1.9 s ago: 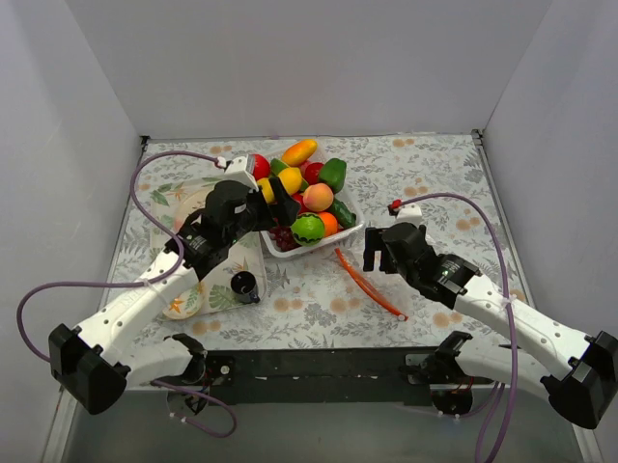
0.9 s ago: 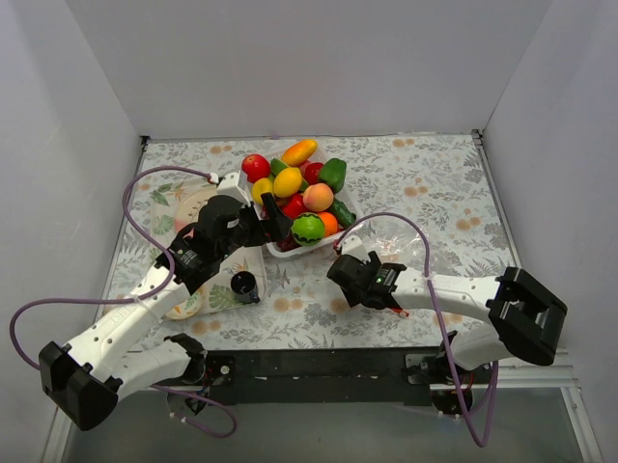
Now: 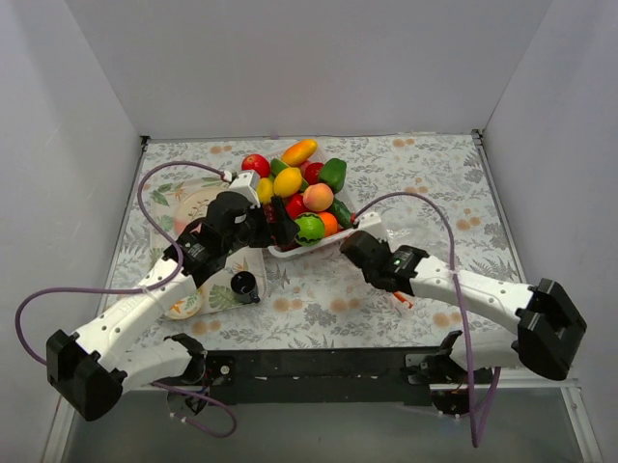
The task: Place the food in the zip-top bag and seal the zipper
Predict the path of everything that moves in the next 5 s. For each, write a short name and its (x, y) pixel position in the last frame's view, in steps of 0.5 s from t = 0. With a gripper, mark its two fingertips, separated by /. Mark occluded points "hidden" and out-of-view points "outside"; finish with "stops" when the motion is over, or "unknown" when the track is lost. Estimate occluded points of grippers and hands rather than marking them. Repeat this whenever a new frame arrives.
clear zip-top bag with orange zipper: (404, 255) (424, 248) (423, 253) (418, 253) (413, 248) (399, 232) (394, 207) (380, 199) (355, 191) (341, 200) (338, 203)
robot's left gripper: (269, 229)/(299, 227) (309, 217)/(334, 217) (341, 226)/(358, 224) (359, 228)/(377, 226) (386, 224)/(387, 224) (364, 223)/(364, 223) (373, 185)/(373, 185) (369, 184)/(369, 184) (335, 170)/(335, 170) (307, 188)/(307, 188) (302, 191)/(302, 191)
robot's right gripper: (377, 265)/(377, 265) (399, 242)/(399, 242) (404, 235)/(404, 235) (398, 229)/(398, 229) (397, 225)/(397, 225) (401, 221)/(429, 234) (409, 211)/(432, 221) (417, 211)/(443, 225) (406, 203)/(423, 217) (375, 209)/(389, 219) (374, 210)/(383, 217)

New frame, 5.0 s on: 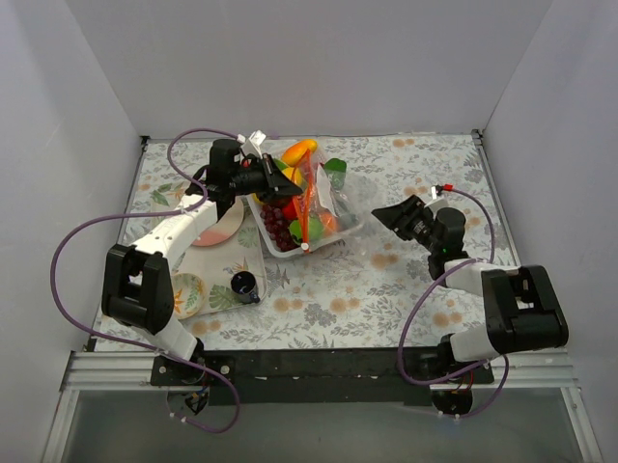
clear zip-top bag with orange zipper: (338, 203) (344, 203) (349, 210) (354, 214) (358, 216) (388, 223) (410, 233) (409, 235) (404, 234) stops
small green striped melon: (308, 229) (308, 229) (308, 229) (308, 229) (308, 229) (308, 229) (308, 229) (308, 229) (313, 229) (333, 228) (353, 226)
robot's left gripper: (302, 191)/(302, 191) (294, 199)/(294, 199) (316, 197)/(316, 197) (329, 197)/(329, 197) (330, 196)/(330, 196) (342, 209)/(342, 209) (359, 227)/(380, 223) (329, 209)/(354, 210) (294, 222)/(326, 228) (294, 226)/(320, 231) (340, 220)/(364, 220)
robot's right gripper: (374, 210)/(383, 217) (395, 201)/(395, 201) (377, 187)/(397, 191) (341, 204)/(363, 203) (342, 209)/(364, 208) (402, 205)/(402, 205) (404, 233)/(404, 233) (393, 229)/(393, 229) (386, 229)/(386, 229) (385, 229)/(385, 229) (383, 223)/(383, 223)

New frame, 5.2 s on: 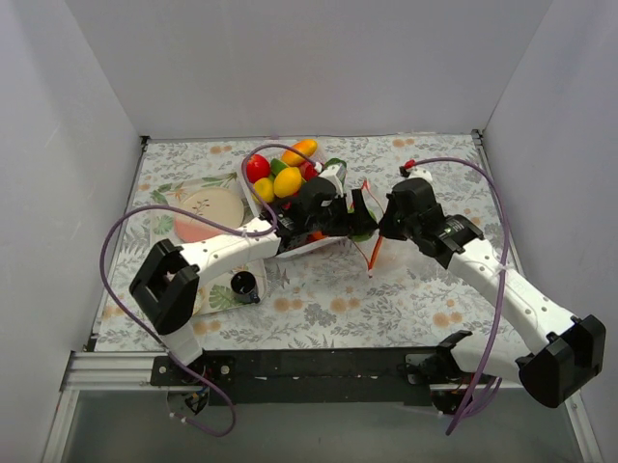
small green striped melon: (360, 226) (390, 243) (419, 258) stops
peach: hidden hidden hidden hidden hidden hidden hidden (362, 216) (380, 231) (411, 227) (409, 228)
robot's left gripper: (353, 226)/(376, 225) (358, 226)/(386, 225) (355, 200)/(381, 201) (318, 182)/(350, 193) (309, 188)/(339, 200) (312, 193)/(329, 200) (305, 185)/(327, 192) (358, 212)/(377, 213) (367, 222)/(394, 222) (369, 202)/(396, 204) (335, 154)/(367, 163)
robot's right gripper: (381, 224)/(381, 224) (389, 224)/(389, 224) (400, 219)/(400, 219) (397, 219)/(397, 219) (395, 218)/(395, 218) (392, 219)/(392, 219) (392, 218)/(392, 218) (391, 219)/(391, 219) (394, 218)/(394, 218) (397, 218)/(397, 218) (398, 216)/(398, 216)

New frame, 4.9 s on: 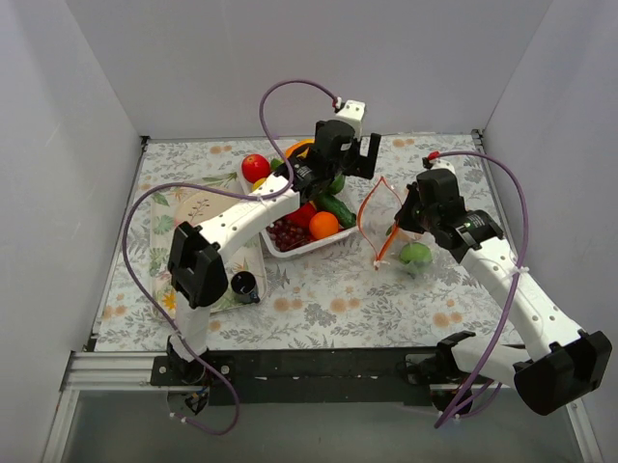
small green striped melon: (415, 258) (416, 258) (416, 258) (416, 258) (418, 260) (410, 257) (408, 257) (408, 258) (406, 258) stops
green bell pepper: (332, 177) (332, 177) hidden hidden (340, 164) (364, 202) (378, 224) (387, 239) stops
robot's left gripper: (339, 150)/(372, 159) (321, 163)/(350, 175) (323, 168)/(350, 180) (325, 168)/(348, 177) (327, 159)/(352, 166) (355, 199)/(376, 198) (366, 209)/(393, 206) (336, 185)/(366, 186) (273, 161)/(306, 169) (274, 173)/(304, 182) (279, 179)/(301, 187)

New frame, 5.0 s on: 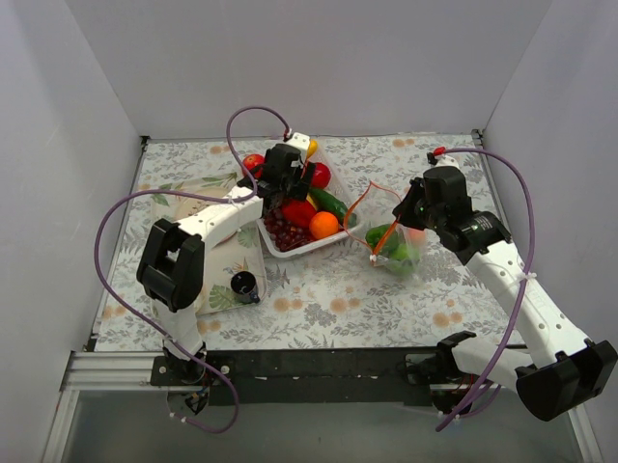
yellow lemon: hidden hidden (356, 193) (374, 217) (380, 250) (384, 255) stops
robot's left gripper: (278, 179)/(301, 187) (286, 166)/(309, 172) (345, 194)/(365, 196) (365, 214)/(391, 215) (360, 206)/(388, 208) (264, 147)/(294, 142) (244, 161)/(275, 156) (242, 163)/(272, 159) (244, 166)/(268, 163) (244, 164)/(267, 161) (241, 153)/(265, 151)

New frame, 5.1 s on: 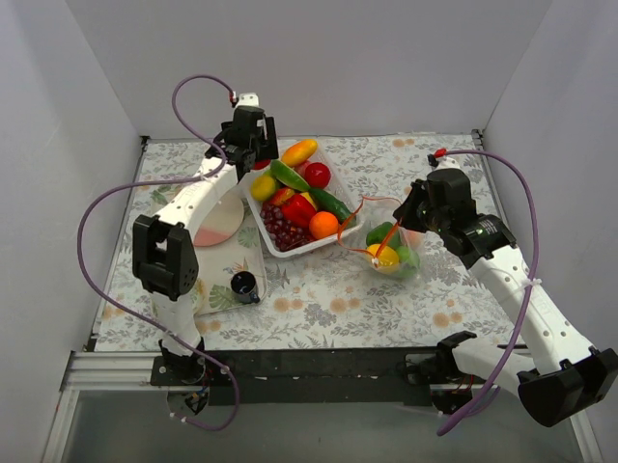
clear zip-top bag with orange zipper: (386, 237) (387, 237) (387, 237) (388, 238) (389, 236) (398, 220) (416, 221) (397, 226) (408, 230) (401, 231) (397, 232)
small green striped melon: (404, 262) (406, 262) (406, 262) (408, 262) (408, 258) (411, 241) (440, 243) (410, 251) (430, 253) (421, 255) (415, 257)
peach: (411, 234) (412, 235) (412, 235) (413, 235) (412, 232) (411, 214) (442, 215) (414, 222) (432, 226) (423, 225) (417, 227)
green bell pepper: (384, 236) (385, 237) (387, 237) (389, 237) (391, 233) (394, 215) (420, 214) (395, 221) (413, 223) (404, 225) (400, 227)
yellow lemon: (382, 256) (382, 256) (382, 256) (385, 258) (388, 257) (397, 243) (419, 243) (397, 251) (412, 253) (405, 255) (401, 257)
red tomato: (258, 156) (331, 192) (368, 228) (365, 234) (364, 235) (379, 218) (396, 219) (379, 225) (389, 229) (384, 232) (380, 232)
robot's left gripper: (245, 151)/(269, 148) (317, 186)/(338, 184) (358, 222)/(380, 223) (359, 220)/(386, 222) (311, 185)/(338, 183) (267, 173)/(293, 169) (275, 174)/(297, 164) (278, 180)/(297, 167) (281, 181)/(297, 168) (283, 173)/(294, 164) (281, 163)/(293, 156)
robot's right gripper: (396, 213)/(396, 213) (395, 213)/(395, 213) (394, 213)/(394, 213) (395, 213)/(395, 213) (409, 202)/(409, 202) (428, 183)/(428, 183) (428, 193)/(428, 193) (427, 195)/(427, 195) (427, 196)/(427, 196) (426, 199)/(426, 199) (424, 202)/(424, 202)

